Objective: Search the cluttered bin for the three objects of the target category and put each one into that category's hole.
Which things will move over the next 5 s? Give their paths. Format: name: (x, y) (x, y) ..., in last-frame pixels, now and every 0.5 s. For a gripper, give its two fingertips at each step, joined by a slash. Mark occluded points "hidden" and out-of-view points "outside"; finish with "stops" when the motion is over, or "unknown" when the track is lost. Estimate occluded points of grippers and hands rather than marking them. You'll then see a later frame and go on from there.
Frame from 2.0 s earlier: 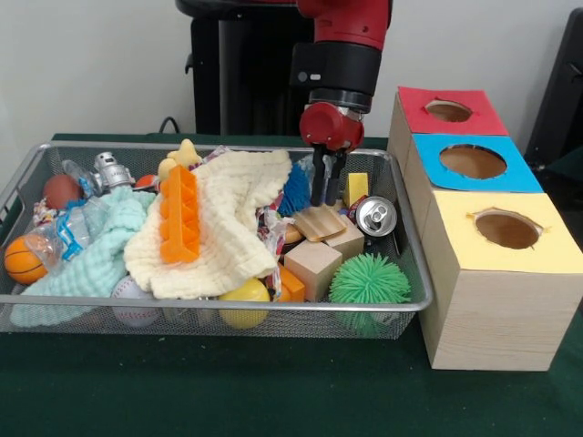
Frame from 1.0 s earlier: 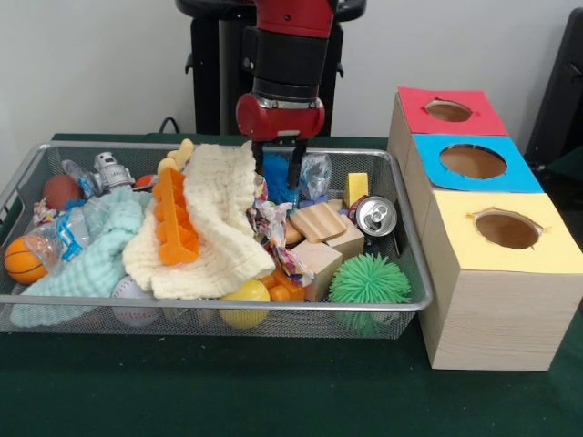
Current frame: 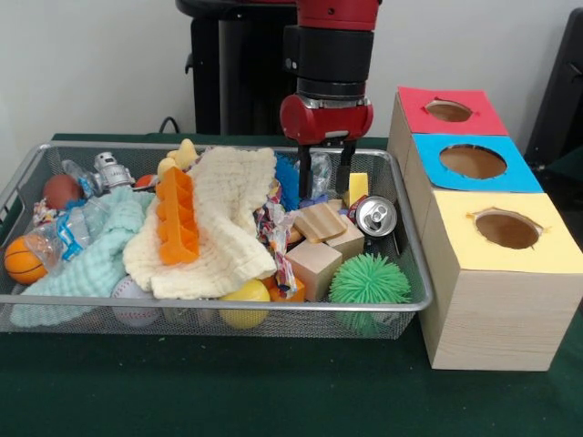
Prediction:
crumpled polka-dot paper: (260, 216) (260, 216) (260, 216) (260, 216) (258, 215) (257, 217) (254, 217) (253, 199) (260, 174) (267, 149) (265, 128)
cream cloth: (210, 224) (210, 224) (210, 224) (210, 224) (204, 227) (202, 228) (204, 228) (206, 222) (213, 213) (223, 201) (228, 189)
gripper: (334, 192)/(309, 197) (325, 201)/(298, 205) (315, 211)/(285, 214) (303, 218)/(273, 222) (277, 230)/(251, 233) (272, 236)/(251, 238) (259, 237)/(259, 237) (260, 224)/(260, 224) (269, 184)/(269, 184) (282, 163)/(282, 163) (279, 141)/(279, 141)

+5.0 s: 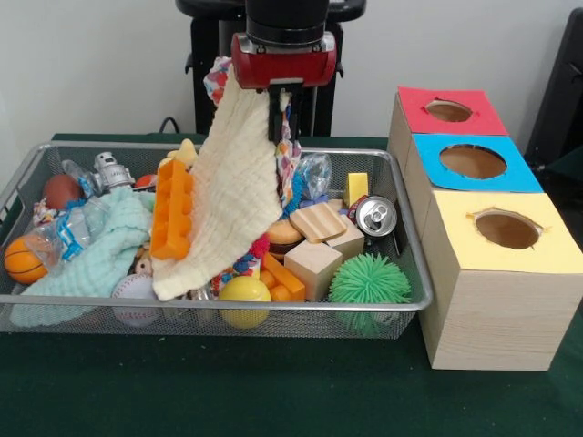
crumpled polka-dot paper: (265, 128) (277, 123) (311, 161) (314, 166) (314, 167) (314, 168) (313, 169) (313, 169) (322, 176) (328, 182) (329, 182)
cream cloth: (228, 189) (242, 188) (248, 218) (247, 229) stops
long orange toy brick: (172, 210) (174, 218) (175, 223) stops
yellow block: (356, 188) (356, 188) (356, 188) (356, 188) (356, 188) (356, 188) (356, 188) (356, 188) (373, 188) stops
gripper: (279, 142)/(279, 142) (293, 134)/(293, 134) (312, 132)/(295, 135) (327, 130)/(293, 137) (325, 142)/(292, 148) (314, 163)/(284, 169) (312, 154)/(286, 160) (316, 146)/(291, 152) (341, 168)/(318, 176) (327, 193)/(326, 194) (327, 195)/(327, 195)

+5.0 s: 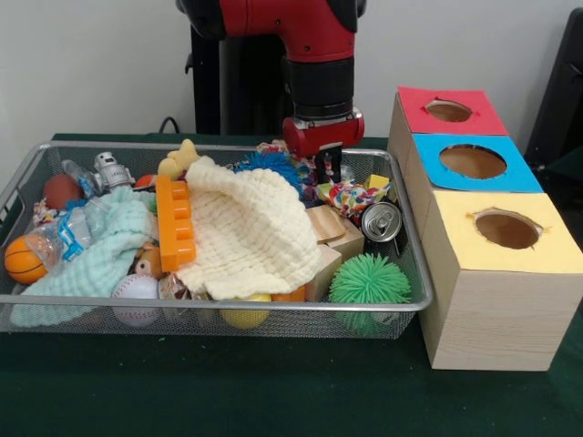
crumpled polka-dot paper: (329, 182) (331, 156) (341, 123) (367, 101) (402, 86) (437, 80) (449, 99) (450, 107) stops
gripper: (327, 195)/(327, 195) (328, 161)/(328, 161) (341, 124)/(341, 124) (373, 107)/(373, 107) (408, 81)/(408, 81) (440, 77)/(440, 77) (449, 119)/(449, 119) (449, 124)/(449, 124) stops

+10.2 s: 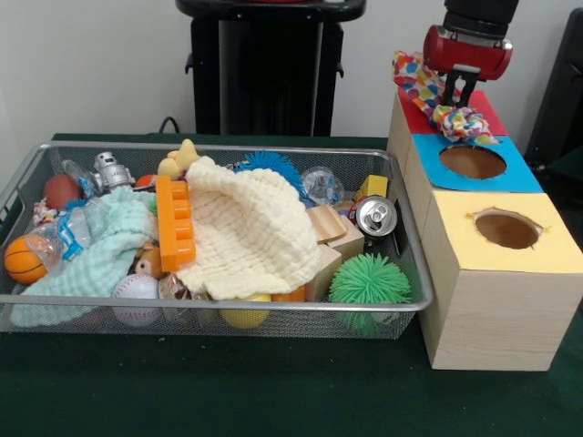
crumpled polka-dot paper: (443, 102) (442, 102) (442, 100) (440, 94) (438, 86) (443, 85) (456, 89) (469, 103) (469, 120) (488, 159) (503, 189)
gripper: (443, 122)/(443, 122) (443, 122)/(443, 122) (443, 122)/(443, 122) (444, 114)/(444, 114) (441, 111)/(441, 111) (442, 109)/(442, 109) (455, 99)/(455, 99) (469, 115)/(469, 115) (465, 134)/(465, 134) (485, 178)/(485, 178) (508, 217)/(508, 217)

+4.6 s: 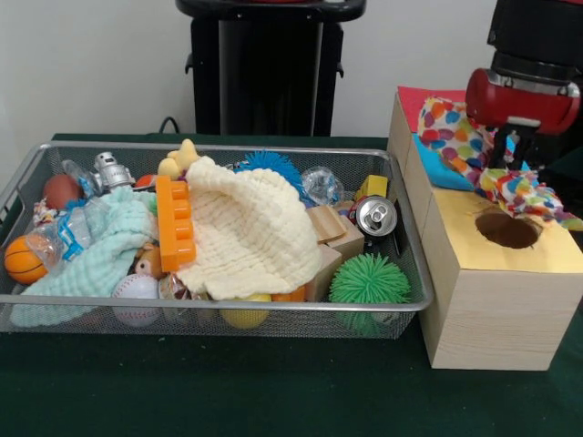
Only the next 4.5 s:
crumpled polka-dot paper: (493, 168) (506, 194) (508, 200) (508, 208) (505, 219) (502, 218) (498, 217) (498, 217) (500, 215) (501, 213)
gripper: (493, 188)/(493, 188) (510, 220)/(510, 220) (519, 231)/(519, 231) (518, 237)/(518, 237) (514, 255)/(514, 255) (497, 264)/(497, 264) (500, 264)/(480, 261) (499, 264)/(478, 260) (492, 256)/(479, 254) (483, 250)/(483, 250)

